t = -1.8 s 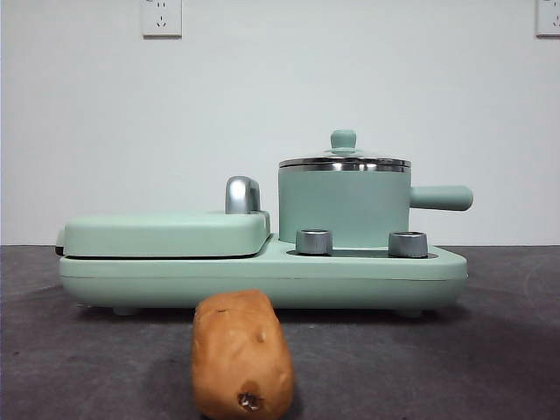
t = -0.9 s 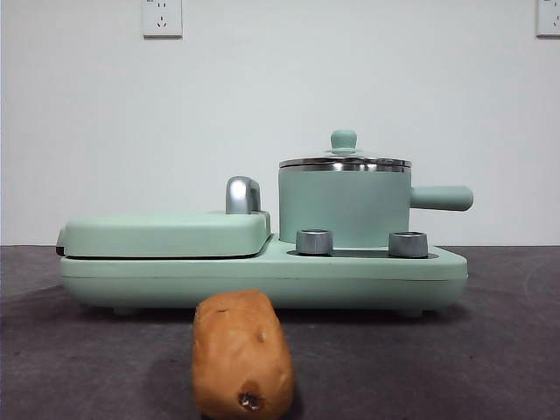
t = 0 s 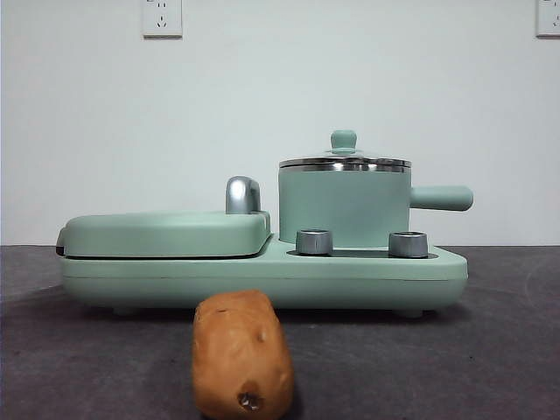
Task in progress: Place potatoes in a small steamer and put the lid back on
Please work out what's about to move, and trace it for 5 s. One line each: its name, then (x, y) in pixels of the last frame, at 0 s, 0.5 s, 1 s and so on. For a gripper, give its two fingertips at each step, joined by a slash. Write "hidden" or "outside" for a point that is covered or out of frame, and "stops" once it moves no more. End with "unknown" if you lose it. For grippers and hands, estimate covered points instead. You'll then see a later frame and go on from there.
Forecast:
glass lid with green knob: (345, 154) (345, 154) (345, 154) (345, 154) (345, 154) (345, 154) (345, 154) (345, 154) (345, 154) (332, 103) (292, 53)
left gripper: outside outside outside outside outside (296, 80)/(359, 46) (313, 128)/(376, 111) (327, 147)/(368, 141) (333, 148)/(360, 145) (321, 91)/(345, 86) (281, 36)/(305, 30)

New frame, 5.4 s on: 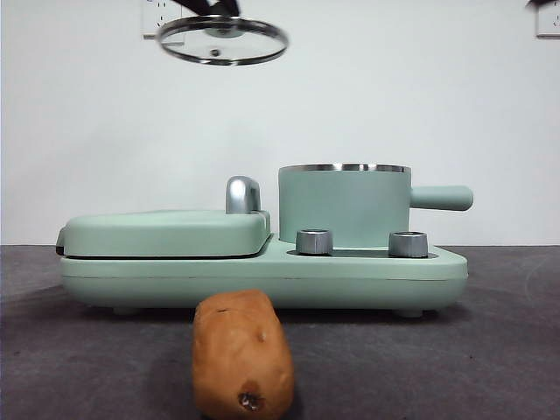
glass lid with green knob: (223, 39) (187, 53) (180, 55) (177, 55) (169, 57) (155, 60) (151, 61) (151, 63) (150, 64) (153, 63) (165, 63)
orange-brown potato: (242, 356) (242, 356) (242, 356) (251, 353) (261, 267) (281, 110) (325, 90) (336, 140) (341, 172) (349, 181) hidden
left gripper: (213, 18)/(238, 16) (177, 31)/(205, 32) (172, 32)/(199, 34) (168, 33)/(196, 35) (160, 34)/(187, 37) (146, 38)/(173, 41) (142, 39)/(170, 42) (142, 40)/(170, 43) (141, 41)/(169, 44) (144, 40)/(172, 43) (156, 38)/(184, 41)
right gripper: (446, 0)/(528, 6) (270, 112)/(376, 173) (182, 310)/(314, 317) (188, 353)/(297, 340) (212, 271)/(288, 251) (249, 111)/(305, 107) (301, 88)/(345, 88) (314, 139)/(354, 137) (320, 171)/(355, 168) (330, 179)/(363, 177) (335, 167)/(375, 167)

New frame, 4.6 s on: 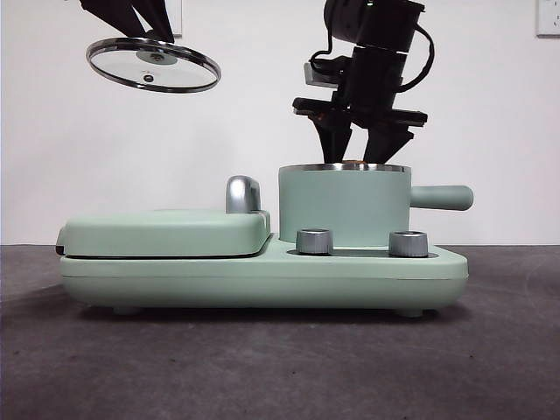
glass lid with green knob: (154, 63) (169, 63) (187, 61) (218, 56) (276, 88) (324, 120) (347, 142) (346, 150) (344, 154) stops
left gripper: (145, 39)/(173, 43) (159, 37)/(187, 40) (177, 34)/(205, 36) (208, 26)/(236, 29) (263, 62)/(291, 64) (310, 102)/(338, 100) (333, 130)/(359, 124) (332, 143)/(359, 138) (332, 147)/(358, 144) (332, 147)/(359, 144) (296, 66)/(363, 47)
right gripper: (333, 180)/(365, 178) (336, 163)/(378, 163) (348, 123)/(399, 128) (399, 2)/(455, 7) outside outside outside outside outside outside outside

